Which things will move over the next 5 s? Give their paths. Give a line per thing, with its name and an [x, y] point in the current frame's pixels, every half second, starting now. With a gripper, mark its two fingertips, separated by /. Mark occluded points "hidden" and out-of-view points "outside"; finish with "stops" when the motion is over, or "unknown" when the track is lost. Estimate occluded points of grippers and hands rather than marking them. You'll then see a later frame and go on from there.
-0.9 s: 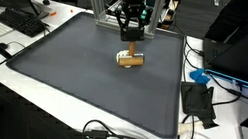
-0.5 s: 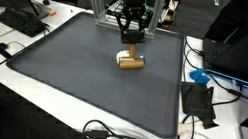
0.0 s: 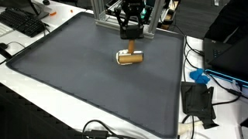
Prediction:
wooden dough roller: [131, 54] [129, 47] [127, 43] [124, 41] [124, 30] [126, 16] [132, 9] [136, 6] [139, 6] [140, 7] [141, 7]
black robot gripper: [127, 36]/[136, 36] [126, 31]/[133, 31] [124, 28]/[131, 28] [121, 26]/[129, 26] [120, 10]/[129, 11] outside outside outside outside outside outside

